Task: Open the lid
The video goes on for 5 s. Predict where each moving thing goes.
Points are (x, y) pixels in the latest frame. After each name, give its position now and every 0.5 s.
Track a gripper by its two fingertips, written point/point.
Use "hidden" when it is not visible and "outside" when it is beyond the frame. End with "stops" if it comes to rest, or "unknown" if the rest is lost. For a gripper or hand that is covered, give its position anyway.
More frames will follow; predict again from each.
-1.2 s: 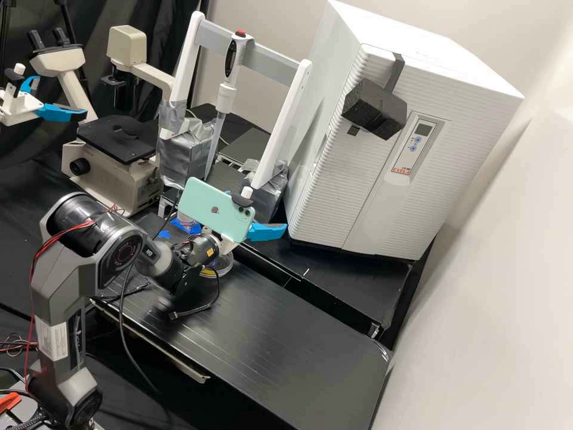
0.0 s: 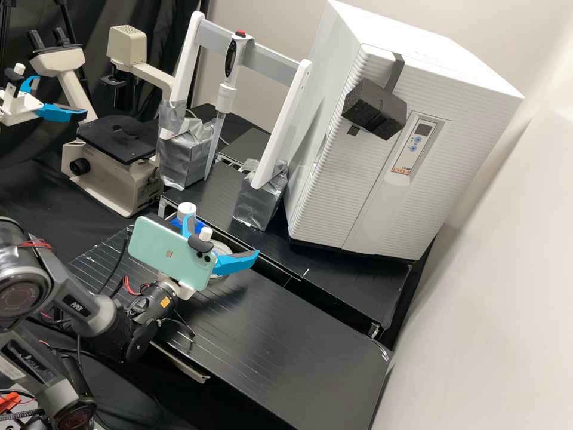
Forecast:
clear petri dish lid with blue tape: (213, 254) (213, 254) (213, 254) (213, 254) (213, 254) (213, 254) (213, 254) (211, 253) (213, 251) (231, 255) (260, 264)
robot's right gripper: (262, 257)/(215, 228) (258, 260)/(212, 233) (256, 265)/(209, 239) (256, 266)/(209, 240) (252, 259)/(202, 237) (245, 259)/(211, 243) (246, 260)/(212, 243) (246, 258)/(212, 242) (246, 258)/(212, 241) (256, 252)/(222, 231) (295, 282)/(265, 253)

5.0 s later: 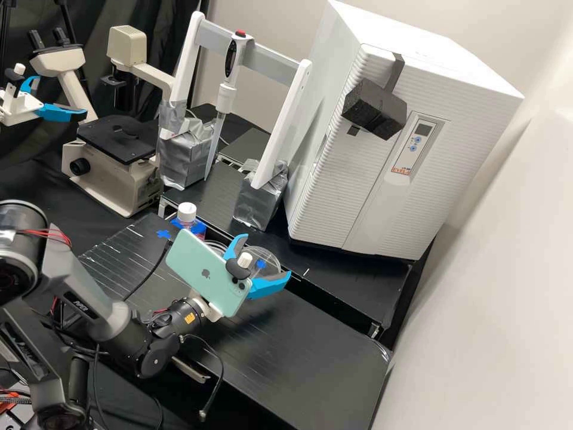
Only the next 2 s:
clear petri dish lid with blue tape: (260, 264) (263, 274) (267, 282) stops
robot's right gripper: (295, 282)/(265, 253) (295, 296)/(266, 268) (302, 302)/(274, 272) (306, 310)/(267, 269) (307, 306)/(267, 265)

